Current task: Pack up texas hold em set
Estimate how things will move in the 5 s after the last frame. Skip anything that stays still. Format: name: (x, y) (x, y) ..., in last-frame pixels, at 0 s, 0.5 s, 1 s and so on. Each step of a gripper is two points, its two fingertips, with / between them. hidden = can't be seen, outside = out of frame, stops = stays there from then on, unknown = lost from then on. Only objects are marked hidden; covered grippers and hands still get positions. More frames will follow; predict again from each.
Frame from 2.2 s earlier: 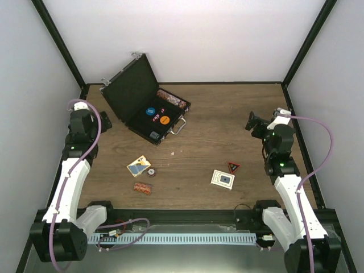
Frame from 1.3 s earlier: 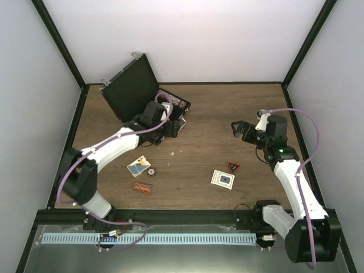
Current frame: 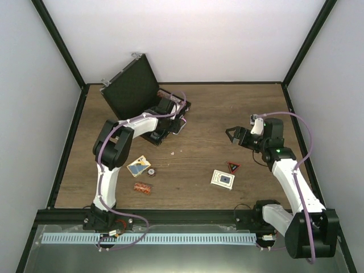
black poker case: (144, 102) (151, 113) (164, 127) (168, 131) stops
white card deck: (222, 179) (222, 179) (222, 179) (222, 179) (222, 179) (222, 179) (218, 179) (209, 180) stops
robot's left gripper: (171, 125)/(180, 127) (178, 135)/(184, 138) (191, 158)/(195, 162) (186, 141)/(201, 152) (155, 147)/(174, 151) (145, 155)/(164, 156) (150, 148)/(167, 152) (169, 156)/(184, 166) (200, 174)/(214, 188) (200, 174)/(214, 189) (200, 176)/(211, 189)
robot's right gripper: (227, 131)/(239, 135) (226, 132)/(239, 136) (224, 135)/(235, 140) (224, 137)/(237, 143) (207, 155)/(223, 158) (216, 170)/(236, 177) (211, 171)/(230, 177) (198, 162)/(216, 165) (223, 144)/(240, 152) stops

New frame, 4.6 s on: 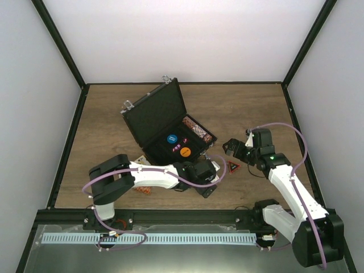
white card deck: (208, 180) (208, 180) hidden hidden hidden (203, 144) (197, 142) (192, 145) (188, 148) stops
robot's left gripper: (200, 174)/(213, 188) (201, 177)/(212, 190) (203, 180)/(215, 193) (204, 176)/(218, 188) (206, 177)/(217, 187) (202, 162)/(214, 170) (183, 140)/(194, 148) (181, 144)/(190, 152) (183, 145)/(192, 154) (182, 145)/(193, 155) (180, 139)/(192, 148)
robot's right gripper: (224, 145)/(240, 153) (223, 147)/(239, 155) (224, 145)/(240, 154) (225, 145)/(242, 153) (226, 145)/(242, 153) (229, 137)/(246, 146) (230, 134)/(247, 143) (228, 136)/(245, 145) (228, 137)/(244, 146) (227, 137)/(244, 146) (222, 139)/(238, 146)

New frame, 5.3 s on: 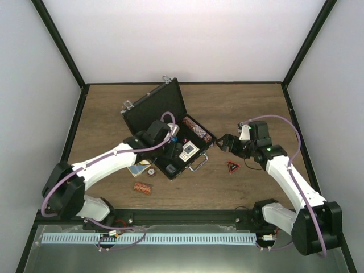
clear round dealer button: (137, 165) (137, 165) (137, 165) (137, 167) (136, 169) (135, 169) (135, 160) hidden hidden hidden (202, 187)
robot's left gripper: (168, 144)/(183, 150) (123, 166)/(142, 160) (124, 169)/(142, 161) (128, 173)/(144, 166) (127, 174)/(142, 167) (128, 174)/(141, 169) (135, 159)/(148, 156) (192, 173)/(204, 179) (194, 184)/(205, 193) (195, 182)/(208, 192) (188, 170)/(203, 182)
robot's right gripper: (216, 142)/(230, 147) (213, 142)/(228, 147) (213, 142)/(227, 147) (213, 142)/(227, 147) (212, 143)/(226, 148) (212, 143)/(226, 149) (214, 140)/(229, 145) (219, 137)/(235, 143) (225, 133)/(242, 139) (225, 134)/(242, 140) (227, 133)/(245, 139)

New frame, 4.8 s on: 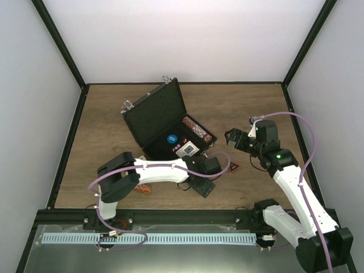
robot's left gripper: (194, 180)/(208, 191) (153, 166)/(172, 174) (128, 163)/(149, 164) (129, 165)/(149, 167) (128, 165)/(148, 166) (123, 164)/(143, 162) (126, 166)/(145, 164) (128, 166)/(147, 166) (132, 163)/(150, 162) (132, 163)/(150, 161) (128, 168)/(147, 165)
robot's right gripper: (226, 133)/(243, 140) (227, 133)/(245, 139) (227, 134)/(245, 139) (227, 134)/(245, 140) (227, 134)/(245, 140) (226, 137)/(244, 143) (226, 137)/(244, 143) (227, 139)/(244, 145) stops

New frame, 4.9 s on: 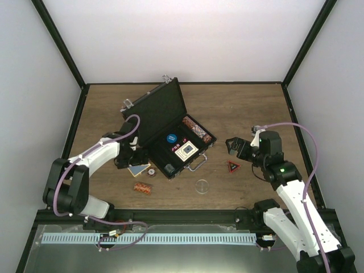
blue and yellow card deck: (139, 166) (138, 166) (137, 166) (137, 164) (137, 163) (138, 162) (140, 163) (141, 164) (139, 163) (137, 161) (151, 153)
robot's left gripper: (129, 166)/(148, 163) (121, 169)/(141, 167) (125, 168)/(146, 170) (126, 165)/(146, 170) (129, 161)/(148, 166) (131, 157)/(150, 163) (134, 159)/(151, 165) (135, 162)/(151, 166) (136, 164)/(150, 167) (131, 160)/(146, 163) (143, 146)/(158, 152)

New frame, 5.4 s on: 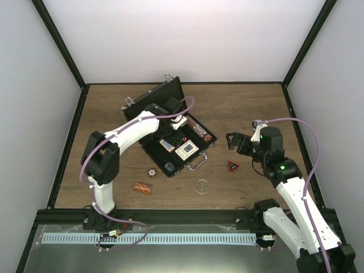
robot's left gripper: (167, 136)/(179, 144) (170, 129)/(180, 137) (170, 131)/(180, 139) (168, 131)/(179, 139) (168, 132)/(179, 140) (167, 131)/(179, 140) (171, 130)/(181, 135) (155, 118)/(172, 123) (118, 111)/(139, 112) (111, 114)/(133, 115) (109, 115)/(132, 116)
robot's right gripper: (227, 135)/(245, 140) (226, 135)/(244, 140) (225, 134)/(243, 139) (226, 134)/(244, 139) (226, 134)/(244, 139) (226, 135)/(244, 139) (225, 135)/(243, 140) (225, 143)/(243, 150) (226, 153)/(243, 164) (228, 154)/(244, 165) (225, 154)/(241, 164)

